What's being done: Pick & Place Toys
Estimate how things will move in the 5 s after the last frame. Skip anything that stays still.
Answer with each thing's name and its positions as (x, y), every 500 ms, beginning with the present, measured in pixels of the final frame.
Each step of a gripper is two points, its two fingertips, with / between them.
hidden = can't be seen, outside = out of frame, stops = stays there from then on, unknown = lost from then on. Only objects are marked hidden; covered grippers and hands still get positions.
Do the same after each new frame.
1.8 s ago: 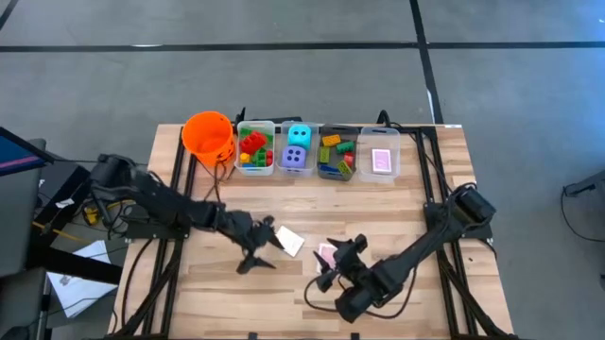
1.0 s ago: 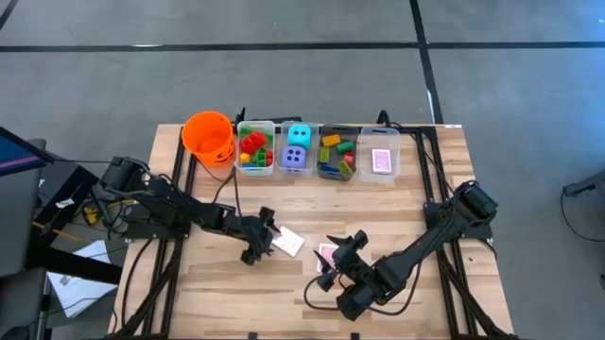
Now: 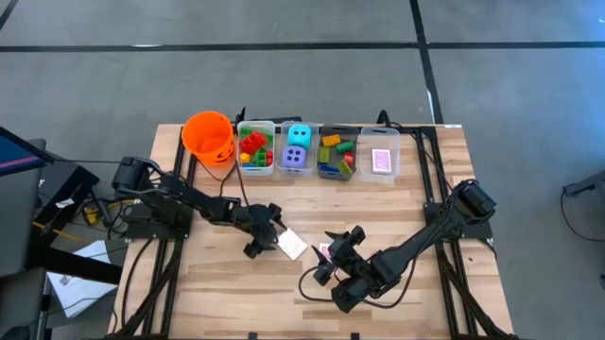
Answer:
white card box with orange logo: (291, 244) (294, 246) (296, 243) (299, 244) (301, 249) stops
robot's left gripper: (285, 231)/(274, 249) (294, 231)/(285, 250) (294, 225)/(287, 245) (289, 230)/(284, 251) (284, 256)/(274, 276) (284, 252)/(276, 273) (289, 235)/(283, 256) (292, 241)/(284, 261) (290, 233)/(284, 253) (287, 235)/(279, 256) (291, 238)/(284, 258)

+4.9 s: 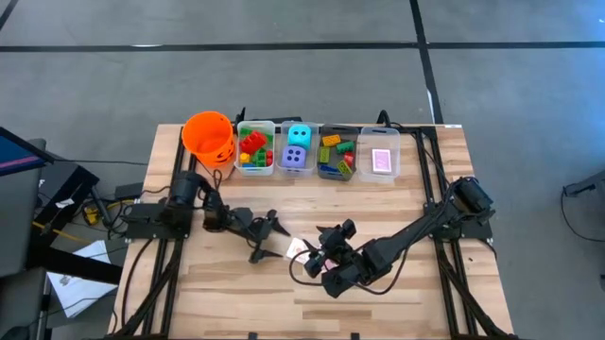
white card box with orange logo: (301, 251) (301, 251) (302, 250) (313, 239) (316, 221) (292, 215) (270, 230) stops
robot's left gripper: (289, 238)/(282, 258) (296, 238)/(289, 259) (300, 240)/(293, 259) (302, 234)/(298, 252) (316, 207)/(316, 226) (286, 206)/(283, 225) (268, 217)/(260, 238) (267, 224)/(258, 244) stops
robot's right gripper: (304, 239)/(316, 227) (304, 237)/(316, 225) (304, 237)/(316, 225) (305, 230)/(318, 218) (312, 205)/(326, 191) (328, 224)/(341, 210) (308, 254)/(317, 238) (297, 231)/(307, 218) (291, 237)/(300, 222) (288, 246)/(299, 222) (285, 249)/(294, 222)

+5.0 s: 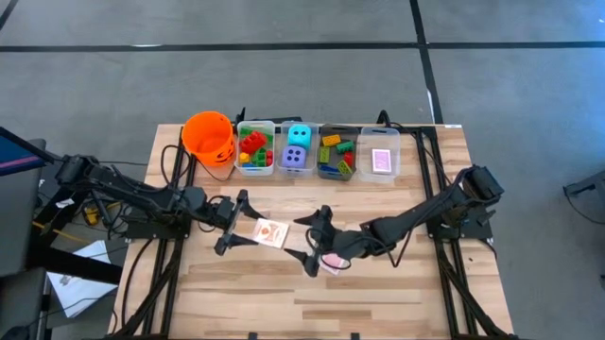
white card box with orange logo: (270, 232) (275, 231) (278, 229) (278, 229) (278, 229) (278, 228) (279, 228) (309, 187) (342, 171) (378, 163) (388, 158)
robot's left gripper: (267, 222)/(259, 243) (269, 218)/(262, 239) (273, 219)/(268, 240) (273, 219)/(267, 240) (273, 219)/(267, 240) (273, 219)/(267, 239) (271, 206)/(266, 233) (246, 186)/(246, 210) (249, 189)/(249, 212) stops
robot's right gripper: (285, 248)/(294, 221) (283, 245)/(292, 218) (282, 243)/(291, 216) (282, 243)/(291, 216) (282, 242)/(291, 215) (283, 239)/(290, 219) (283, 239)/(291, 219) (299, 200)/(315, 187) (322, 181)/(340, 174) (368, 164)/(388, 163) (377, 158)/(396, 160)

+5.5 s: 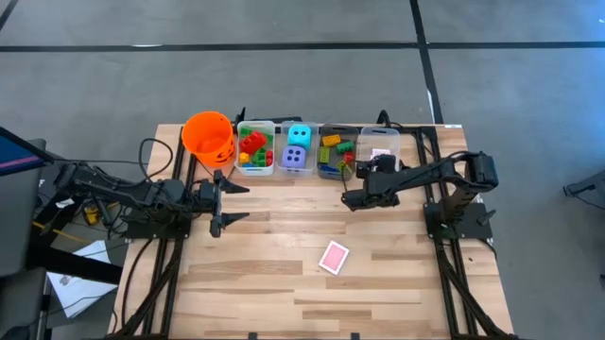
pink patterned card box: (334, 257) (334, 257) (334, 257) (334, 257) (334, 257) (335, 256) (335, 256) (327, 247) (306, 242) (293, 243) (295, 243)
robot's left gripper: (250, 191)/(250, 213) (252, 195)/(251, 216) (277, 218)/(276, 236) (303, 241)/(303, 244) (321, 265)/(321, 265) (326, 269)/(326, 269) (324, 262)/(324, 262) (314, 257)/(314, 257) (289, 243)/(289, 243) (274, 245)/(274, 245) (275, 242)/(275, 242)
robot's right gripper: (377, 156)/(399, 158) (329, 213)/(347, 200) (322, 268)/(332, 246) (320, 259)/(333, 236) stops

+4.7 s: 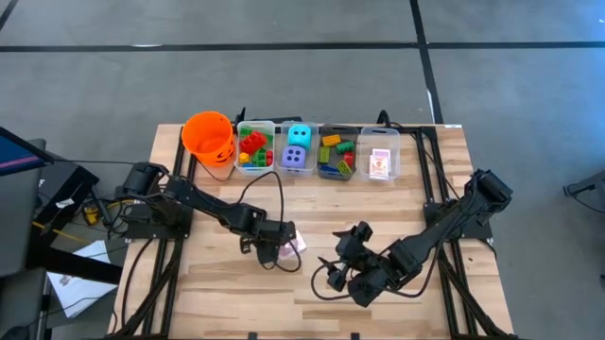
pink patterned card box: (291, 245) (297, 242) (299, 242) (299, 242) (299, 242) (299, 242) (299, 242) (296, 243) (283, 249) (282, 251) (279, 257)
robot's left gripper: (274, 244)/(274, 244) (280, 240)/(280, 240) (292, 233)/(292, 233) (260, 235)/(258, 238) (262, 234)/(259, 240) (273, 231)/(271, 237) (276, 229)/(274, 235) (279, 221)/(278, 227) (279, 221)/(278, 227) (283, 226)/(282, 232) (289, 232)/(289, 238)
robot's right gripper: (319, 256)/(333, 233) (319, 256)/(333, 233) (320, 255)/(334, 232) (333, 245)/(347, 226) (331, 254)/(336, 232) (329, 241)/(331, 218) (331, 238)/(331, 215) (322, 252)/(318, 229) (300, 261)/(296, 239) (299, 264)/(294, 240) (317, 290)/(304, 272)

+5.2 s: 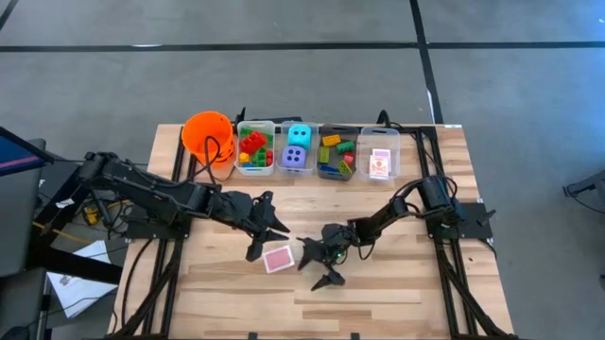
pink patterned card box: (278, 259) (278, 259) (278, 259) (278, 259) (278, 259) (278, 259) (278, 259) (278, 259) (278, 259) (278, 233) (278, 210)
robot's left gripper: (289, 232)/(289, 237) (289, 232)/(289, 237) (289, 232)/(289, 238) (289, 232)/(289, 238) (289, 232)/(289, 237) (289, 232)/(289, 237) (289, 232)/(289, 238) (289, 232)/(289, 238) (289, 232)/(289, 237) (281, 225)/(280, 231) (246, 223)/(244, 229)
robot's right gripper: (313, 287)/(302, 268) (306, 274)/(299, 253) (301, 263)/(297, 240) (294, 264)/(289, 240) (292, 262)/(287, 239) (294, 267)/(287, 244) (287, 268)/(280, 244) (290, 268)/(284, 245) (289, 265)/(284, 248) (291, 257)/(288, 239) (285, 221)/(289, 204)

